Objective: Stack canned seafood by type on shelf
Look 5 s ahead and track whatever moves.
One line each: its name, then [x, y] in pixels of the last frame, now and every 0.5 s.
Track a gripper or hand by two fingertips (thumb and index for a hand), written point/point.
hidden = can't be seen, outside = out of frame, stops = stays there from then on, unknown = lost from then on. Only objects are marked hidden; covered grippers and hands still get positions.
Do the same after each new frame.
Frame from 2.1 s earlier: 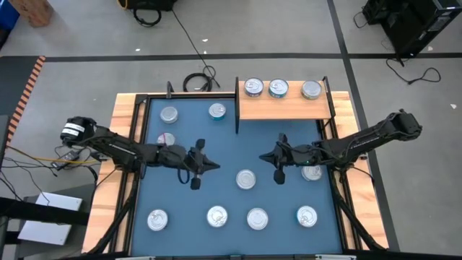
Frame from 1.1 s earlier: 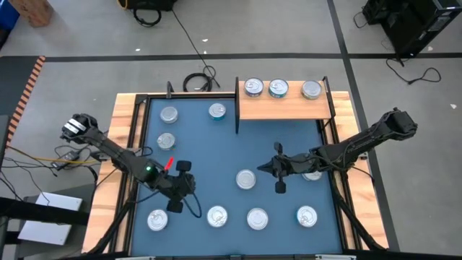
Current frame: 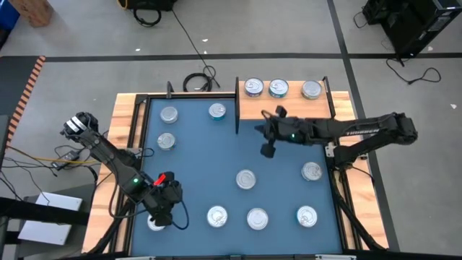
robot's left gripper: [179, 202]/[179, 202] [194, 196]/[194, 196] [204, 186]/[204, 186] [202, 179]/[202, 179] [195, 172]/[195, 172] [185, 164]/[185, 164] [180, 156]/[180, 156] [173, 155]/[173, 156] [169, 145]/[172, 151] stops
robot's right gripper: [255, 127]/[255, 127] [267, 100]/[267, 99] [282, 89]/[282, 89] [283, 91]/[283, 91] [265, 120]/[265, 120] [254, 148]/[254, 148] [255, 156]/[255, 156] [256, 165]/[256, 165] stops

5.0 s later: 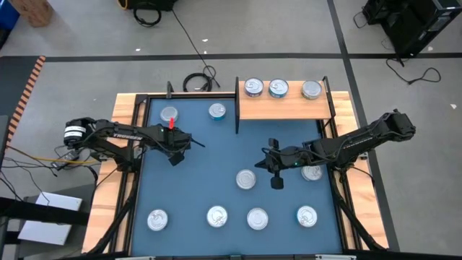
dark-labeled seafood can: hidden hidden hidden [209, 166] [219, 170] [221, 170] [221, 170] [222, 170] [224, 167] [229, 152] [234, 138]
robot's left gripper: [168, 142]/[172, 148] [170, 144]/[171, 144] [184, 151]/[184, 151] [208, 171]/[208, 171] [220, 176]/[220, 176] [221, 176]/[221, 176] [222, 176]/[222, 176] [223, 176]/[223, 176] [224, 175]/[224, 178] [220, 173]/[220, 178] [211, 154]/[211, 159]
robot's right gripper: [255, 167]/[255, 166] [255, 166]/[255, 166] [255, 165]/[255, 165] [254, 165]/[254, 165] [253, 167]/[253, 163] [240, 176]/[239, 164] [227, 178]/[224, 167] [225, 177]/[223, 171] [225, 176]/[223, 170] [225, 175]/[224, 170] [232, 155]/[232, 149]

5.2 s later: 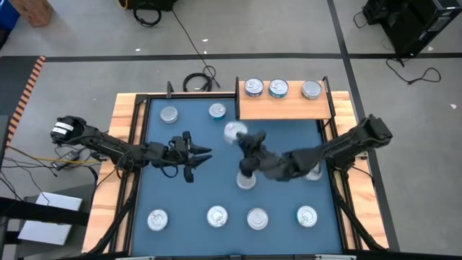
dark-labeled seafood can: [235, 133] [244, 97] [249, 82] [251, 82] stops
human hand: outside outside [278, 259]/[282, 246] [279, 258]/[283, 244] [279, 258]/[285, 242] [280, 258]/[287, 241] [281, 258]/[288, 241] [282, 257]/[289, 241] [284, 257]/[291, 241] [284, 258]/[291, 246] [284, 259]/[290, 248]
robot's right gripper: [237, 137]/[238, 132] [245, 95]/[245, 89] [249, 87]/[249, 81] [251, 87]/[251, 81] [253, 87]/[254, 80] [255, 88]/[255, 78] [254, 89]/[255, 77] [253, 93]/[255, 81] [254, 92]/[257, 80] [252, 94]/[256, 82] [247, 98]/[249, 89]

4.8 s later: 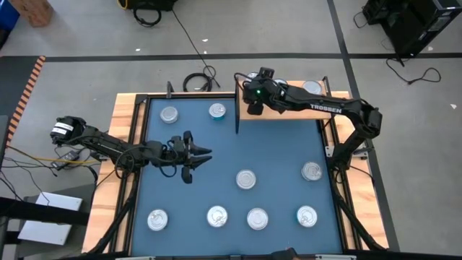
robot's left gripper: [212, 152]/[212, 157] [212, 154]/[212, 160] [212, 154]/[212, 160] [212, 154]/[212, 160] [212, 157]/[212, 161] [215, 169]/[215, 169] [203, 198]/[203, 198] [210, 202]/[209, 207] [214, 203]/[214, 208] [212, 203]/[212, 208] [211, 204]/[211, 204]
robot's right gripper: [249, 92]/[253, 80] [244, 99]/[245, 98] [260, 103]/[260, 103] [261, 130]/[261, 130] [262, 155]/[262, 155] [256, 173]/[256, 173] [252, 182]/[252, 182] stops

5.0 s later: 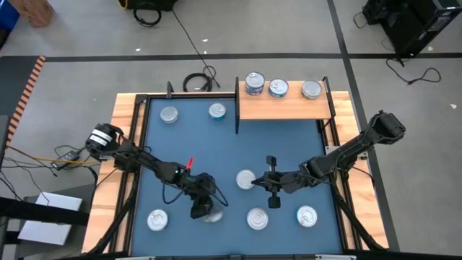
teal-labeled seafood can: [214, 213] [216, 196] [215, 189] [217, 190] [218, 191] [218, 190] [216, 187] [219, 164] [261, 104] [276, 81] [278, 79]
robot's left gripper: [211, 204]/[211, 204] [214, 196]/[214, 196] [212, 186]/[212, 186] [207, 182]/[207, 182] [201, 175]/[201, 175] stops
robot's right gripper: [251, 183]/[251, 183] [251, 184]/[251, 183] [249, 183]/[249, 177] [236, 189]/[238, 177] [214, 195]/[219, 181] [215, 196]/[220, 182] [217, 190]/[219, 184] [225, 162]/[227, 155] [270, 88]/[276, 85] [280, 81]/[284, 81] [285, 76]/[288, 78]

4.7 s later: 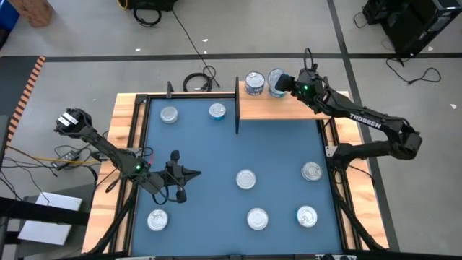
robot's left gripper: [201, 173]/[201, 173] [201, 174]/[201, 174] [201, 174]/[201, 174] [207, 175]/[207, 175] [215, 156]/[215, 156] stops
robot's right gripper: [282, 78]/[287, 79] [284, 77]/[288, 79] [282, 79]/[286, 82] [282, 79]/[285, 82] [283, 79]/[286, 83] [284, 81]/[286, 85] [282, 82]/[287, 87] [281, 81]/[287, 86] [280, 77]/[287, 79] [278, 79]/[283, 79] [277, 83]/[277, 82]

